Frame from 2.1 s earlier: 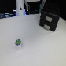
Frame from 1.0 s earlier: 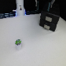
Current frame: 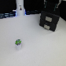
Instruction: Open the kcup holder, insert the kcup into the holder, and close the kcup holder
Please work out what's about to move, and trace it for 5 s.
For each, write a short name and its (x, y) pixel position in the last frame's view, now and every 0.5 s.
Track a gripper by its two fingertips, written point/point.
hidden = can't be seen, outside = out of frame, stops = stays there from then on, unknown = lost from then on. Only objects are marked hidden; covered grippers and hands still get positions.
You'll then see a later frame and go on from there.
black k-cup drawer with silver handle: (50, 17) (50, 17) (50, 17) (50, 17) (50, 17) (50, 17) (50, 17) (50, 18) (49, 19) (49, 21) (48, 23)
robot gripper: (45, 8)/(54, 11) (46, 12)/(55, 15) (46, 17)/(55, 20) (45, 18)/(54, 21) (45, 18)/(53, 21) (44, 19)/(52, 22) (45, 19)/(52, 21) (45, 19)/(52, 21) (45, 21)/(51, 23) (43, 25)/(51, 27) (43, 27)/(50, 30)

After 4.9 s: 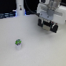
black k-cup drawer with silver handle: (49, 22) (48, 24) (48, 25) (48, 25) stops
robot gripper: (43, 27)/(51, 29) (42, 29)/(50, 32) (41, 32)/(49, 34) (37, 31)/(46, 37) (33, 30)/(43, 40) (29, 31)/(36, 43) (25, 31)/(28, 45) (21, 34)/(22, 46) (19, 38)/(19, 50) (17, 41)/(16, 54) (17, 37)/(16, 49)

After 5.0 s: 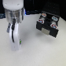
white k-cup with green lid: (18, 45) (18, 45) (18, 45) (18, 45) (18, 44) (24, 35) (29, 26) (34, 18) (41, 13) (46, 12) (48, 12)
robot gripper: (17, 37)/(16, 49) (18, 38)/(17, 49) (18, 40)/(17, 51) (18, 40)/(17, 51) (18, 42)/(17, 47) (22, 32)/(23, 37) (27, 22)/(29, 28) (32, 14)/(36, 19) (39, 9)/(43, 14) (43, 8)/(49, 11) (46, 9)/(51, 11)

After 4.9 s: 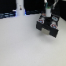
white k-cup with green lid: (48, 12) (49, 14) (49, 16) (49, 16) (49, 16) (48, 18) (48, 20) (48, 21) stops
robot gripper: (46, 8)/(51, 11) (47, 11)/(51, 13) (47, 13)/(51, 15) (47, 13)/(52, 15) (47, 12)/(52, 15) (46, 15)/(51, 17) (46, 18)/(51, 20) (45, 17)/(53, 22) (45, 16)/(55, 20) (45, 14)/(56, 17) (42, 17)/(54, 20)

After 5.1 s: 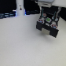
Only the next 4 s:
black k-cup drawer with silver handle: (48, 25) (48, 25) (48, 25) (48, 25) (48, 24) (49, 23) (49, 20) (50, 18) (50, 17)
robot gripper: (42, 17)/(54, 20) (41, 24)/(53, 29) (41, 30)/(53, 35) (41, 35)/(53, 38) (43, 34)/(53, 35) (45, 32)/(54, 31) (46, 27)/(54, 26) (47, 23)/(54, 22) (47, 22)/(54, 20)

